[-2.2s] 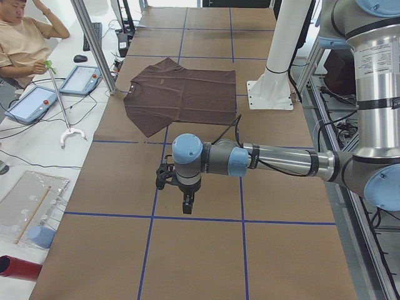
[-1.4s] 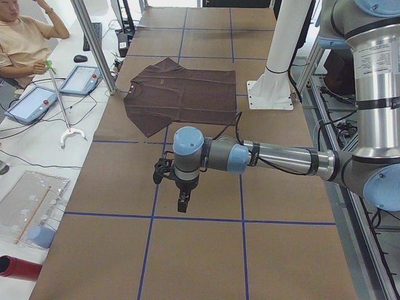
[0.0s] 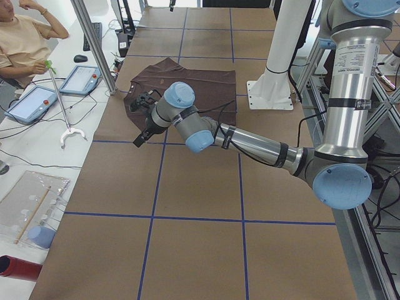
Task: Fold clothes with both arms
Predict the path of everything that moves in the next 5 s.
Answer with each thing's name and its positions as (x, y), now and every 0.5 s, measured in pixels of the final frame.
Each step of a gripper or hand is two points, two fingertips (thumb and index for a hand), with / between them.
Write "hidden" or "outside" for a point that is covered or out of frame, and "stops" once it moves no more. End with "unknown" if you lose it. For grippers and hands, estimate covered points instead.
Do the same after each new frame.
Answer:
robot's right gripper: (172, 12)/(171, 8) (162, 37)/(163, 33) (164, 52)/(165, 48) (164, 57)/(165, 53) (165, 60)/(166, 56) (166, 61)/(167, 57) (167, 61)/(167, 58) (166, 60)/(166, 60) (162, 60)/(162, 60) (161, 68)/(161, 67) (162, 73)/(162, 72)

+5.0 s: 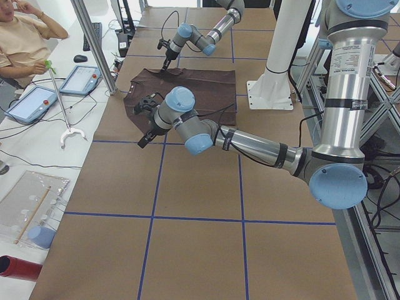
robot's left gripper: (141, 145)/(155, 131) (144, 137)/(158, 125) (145, 126)/(154, 113) (142, 129)/(146, 117) (146, 134)/(147, 127) (146, 136)/(147, 129) (146, 137)/(147, 131) (146, 138)/(147, 132) (146, 135)/(146, 134) (146, 136)/(147, 133) (144, 139)/(148, 130)
robot's right gripper: (162, 72)/(162, 72) (160, 69)/(161, 64) (165, 43)/(165, 37) (173, 33)/(172, 28) stops

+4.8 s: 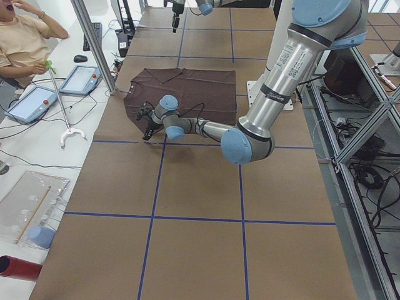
hand on the left: (15, 7)/(11, 2) (15, 7)/(11, 2) (16, 6)/(12, 2) (18, 4)/(13, 1) (20, 5)/(15, 2) (22, 8)/(18, 8) (24, 12)/(21, 13) (23, 12)/(18, 12) (22, 12)/(17, 10) stops
robot's left gripper: (145, 138)/(147, 131) (145, 138)/(148, 130) (145, 138)/(148, 131) (146, 138)/(148, 131) (146, 138)/(148, 132) (146, 136)/(147, 133) (147, 135)/(147, 134) (147, 138)/(149, 133) (147, 137)/(148, 132) (148, 134)/(148, 134) (148, 120)/(148, 120)

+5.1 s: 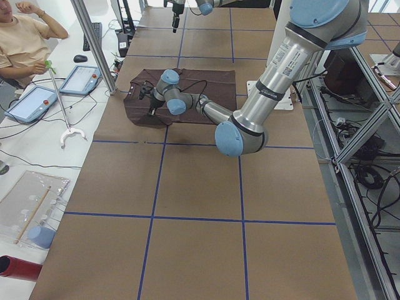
robot's left gripper: (149, 116)/(149, 116) (155, 103)/(155, 102) (157, 103)/(158, 95) (174, 98)/(177, 86) (205, 105)/(207, 92) (223, 122)/(223, 110) (231, 125)/(230, 116) (231, 125)/(230, 118) (232, 126)/(231, 118) (232, 127)/(231, 120) (232, 124)/(232, 121)
robot's right gripper: (174, 34)/(174, 28) (174, 33)/(173, 28) (174, 33)/(173, 28) (184, 43)/(185, 39) (215, 58)/(217, 53) (226, 61)/(228, 57) stops

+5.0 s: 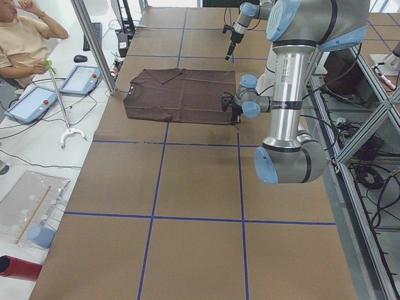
brown T-shirt: (181, 96) (181, 96) (181, 96) (181, 96) (181, 96) (181, 96) (187, 95) (193, 94) (199, 94) (193, 95) (187, 97)
robot's left gripper: (232, 125)/(232, 121) (233, 118)/(232, 118) (233, 113)/(233, 113) (233, 112)/(233, 112) (233, 112)/(233, 112) (233, 113)/(233, 112) (233, 110)/(233, 109) (247, 83)/(247, 83) (241, 79)/(241, 79) (208, 84)/(208, 84) (183, 96)/(183, 95)
robot's right gripper: (226, 61)/(228, 56) (227, 63)/(230, 59) (231, 68)/(233, 65) (232, 72)/(235, 68) (232, 74)/(234, 71) (232, 73)/(233, 72) (232, 70)/(232, 70) (242, 50)/(242, 50) (236, 45)/(236, 45) (211, 45)/(211, 45) (190, 52)/(190, 52)

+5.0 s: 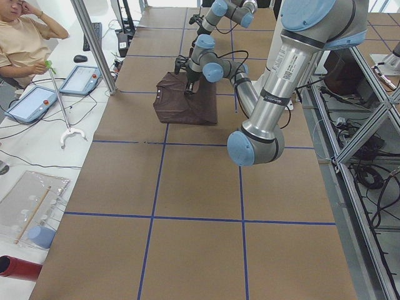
brown T-shirt: (188, 97) (186, 98) (184, 98) (183, 99) (183, 99) (183, 99) (183, 99) (183, 99) (177, 101) (171, 104) (164, 108)
robot's left gripper: (185, 95)/(185, 94) (167, 109)/(167, 109) (162, 117)/(162, 116) (161, 117)/(162, 115) (170, 118)/(174, 108) (192, 125)/(195, 113) (201, 124)/(201, 119) (204, 124)/(204, 119) (204, 122)/(204, 122) (188, 129)/(188, 129) (145, 132)/(145, 131)
robot's right gripper: (191, 52)/(191, 51) (178, 61)/(178, 61) (173, 66)/(174, 66) (173, 66)/(174, 66) (172, 66)/(176, 60) stops

